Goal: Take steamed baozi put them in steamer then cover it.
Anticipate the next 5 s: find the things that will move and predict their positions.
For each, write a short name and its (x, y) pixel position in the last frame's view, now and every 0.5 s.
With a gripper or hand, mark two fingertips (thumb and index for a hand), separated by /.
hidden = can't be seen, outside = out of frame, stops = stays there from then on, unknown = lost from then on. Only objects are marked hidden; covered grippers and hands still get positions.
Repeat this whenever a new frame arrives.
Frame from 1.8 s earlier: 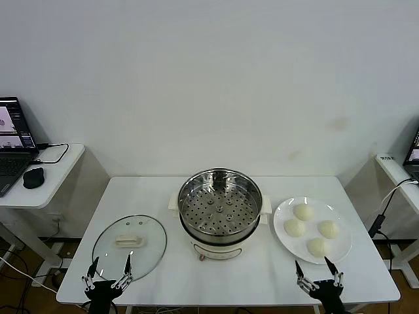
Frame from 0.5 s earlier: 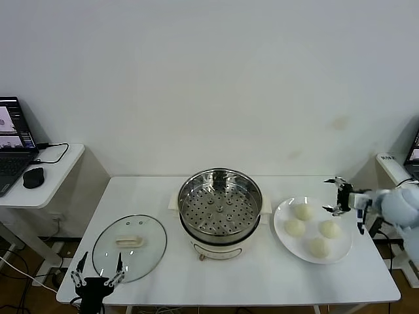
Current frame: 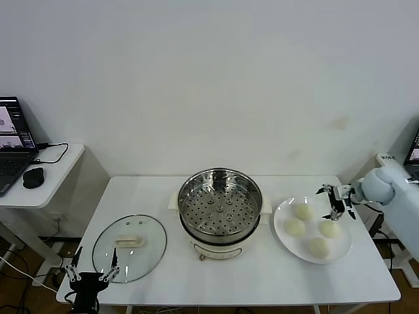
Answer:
white baozi: (303, 212) (303, 212) (303, 211) (304, 210) (298, 207) (270, 196) (242, 186) (224, 181) (221, 185) (217, 190) (217, 190)
robot's left gripper: (81, 248)/(114, 249) (77, 248)/(110, 249) (76, 247)/(110, 248) (76, 247)/(110, 248) (78, 245)/(112, 246) (82, 242)/(116, 244) (78, 239)/(113, 241) (70, 238)/(106, 239) (70, 238)/(106, 239) (69, 236)/(106, 237) (74, 230)/(111, 232)
robot's right gripper: (316, 198)/(321, 219) (306, 202)/(311, 222) (303, 201)/(307, 221) (304, 205)/(307, 219) (306, 191)/(310, 206) (278, 153)/(284, 169) (227, 168)/(239, 182) (215, 182)/(230, 191) (209, 186)/(227, 194) (215, 175)/(236, 187) (270, 173)/(287, 195)

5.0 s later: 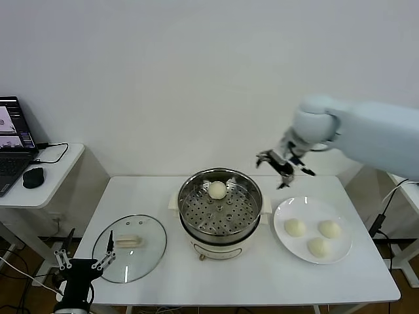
white baozi: (295, 228) (295, 228) (295, 228) (295, 228) (295, 226) (298, 219) (289, 194) (250, 180) (213, 190) (196, 202) (195, 205)
robot's right gripper: (274, 175)/(290, 197) (302, 197)/(312, 222) (303, 208)/(310, 231) (295, 216)/(301, 237) (294, 219)/(298, 237) (299, 213)/(302, 228) (289, 179)/(292, 196) (240, 172)/(243, 190) (207, 186)/(208, 203) (197, 197)/(198, 214) (209, 185)/(212, 209)

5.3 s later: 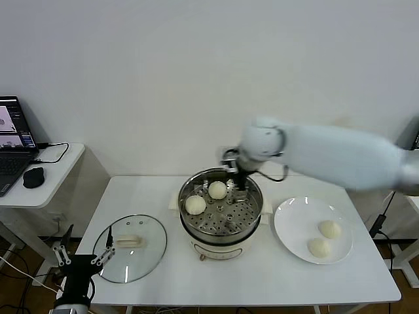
white baozi: (319, 247) (319, 247) (319, 247) (319, 247) (319, 247) (320, 245) (321, 239) (312, 202) (270, 205) (228, 207) (217, 217)
robot's left gripper: (73, 226)/(110, 227) (79, 228)/(115, 230) (80, 231)/(117, 233) (79, 233)/(116, 234) (80, 233)/(116, 235) (79, 233)/(116, 235) (80, 232)/(117, 234) (82, 229)/(119, 231) (74, 229)/(112, 231) (71, 232)/(109, 232) (69, 233)/(108, 233)
robot's right gripper: (242, 180)/(247, 205) (306, 200)/(315, 227) (324, 221)/(332, 247) (324, 230)/(331, 255) (322, 238)/(328, 259) (320, 240)/(324, 258) (321, 230)/(325, 247) (310, 188)/(313, 205) (251, 171)/(258, 188) (218, 197)/(231, 211) (206, 215)/(223, 225)

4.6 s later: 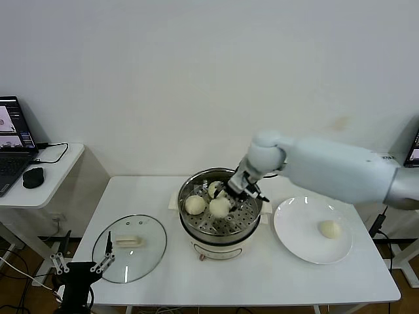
white baozi: (220, 207) (217, 219) (217, 224) stops
white baozi: (329, 229) (329, 229) (329, 229) (329, 229) (329, 229) (329, 229) (329, 229) (330, 228) (330, 226) (331, 225) (307, 200)
black computer mouse: (33, 178) (33, 178) (33, 178) (33, 178) (33, 178) (33, 178) (33, 178) (36, 177) (40, 176) (43, 175) (44, 175)
robot's left gripper: (70, 232)/(109, 233) (69, 233)/(108, 233) (71, 234)/(110, 234) (73, 232)/(112, 232) (80, 227)/(118, 229) (84, 227)/(121, 229) (79, 230)/(116, 232) (77, 232)/(115, 234) (78, 232)/(115, 234) (76, 231)/(114, 233) (81, 228)/(118, 230)
robot's right gripper: (213, 202)/(228, 215) (207, 217)/(224, 226) (212, 220)/(232, 228) (216, 201)/(240, 215) (269, 178)/(282, 202) (318, 196)/(325, 220) (335, 207)/(340, 230) (333, 216)/(337, 238) (331, 221)/(335, 240) (331, 222)/(334, 235) (324, 192)/(326, 207)

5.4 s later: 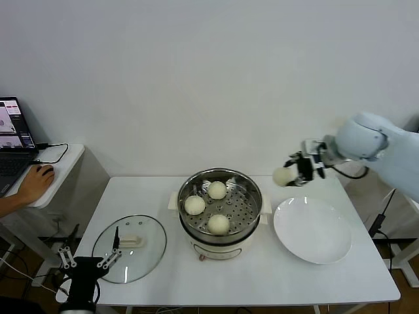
white baozi: (283, 176) (245, 192) (236, 201) stops
human hand: (40, 166)/(51, 166) (40, 166)/(51, 166) (40, 166)/(51, 166) (39, 166)/(51, 166) (36, 166)/(48, 165) (33, 166)/(44, 165) (31, 167)/(42, 166) (31, 167)/(43, 166) (37, 165)/(48, 166) stops
robot's left gripper: (78, 227)/(116, 228) (73, 227)/(112, 228) (71, 227)/(109, 228) (70, 228)/(109, 228) (75, 226)/(113, 227) (85, 226)/(121, 228) (90, 229)/(126, 231) (97, 235)/(122, 247) (110, 242)/(121, 257) (119, 234)/(125, 250) (121, 223)/(126, 238)
robot's right gripper: (283, 170)/(285, 186) (245, 186)/(245, 202) (240, 196)/(240, 211) (241, 192)/(240, 212) (245, 178)/(242, 203) (251, 156)/(238, 180) (284, 154)/(259, 169) (343, 205)/(312, 209) (369, 229)/(335, 230) (377, 243)/(343, 242) (379, 247)/(345, 247)

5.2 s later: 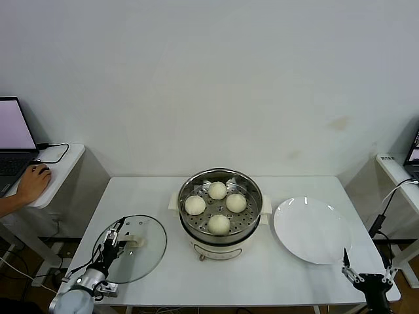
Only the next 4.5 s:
glass lid with cream handle: (130, 248) (130, 248) (126, 246) (120, 231) (130, 205) (165, 201) (200, 197) (214, 198) (217, 201) (220, 203)
robot's left gripper: (123, 218)/(127, 233) (127, 220)/(129, 230) (128, 224)/(129, 225) (117, 209)/(117, 211) (121, 179)/(122, 181) (162, 168)/(163, 170) (200, 169)/(200, 171) (217, 170)/(217, 172) (220, 174)/(221, 176) (220, 176)/(220, 177)
robot's right gripper: (379, 249)/(346, 248) (379, 249)/(346, 248) (377, 247)/(344, 246) (372, 245)/(338, 245) (363, 244)/(330, 246) (351, 243)/(320, 244) (341, 244)/(311, 246) (335, 247)/(306, 249) (334, 249)/(305, 252) (332, 249)/(304, 252)

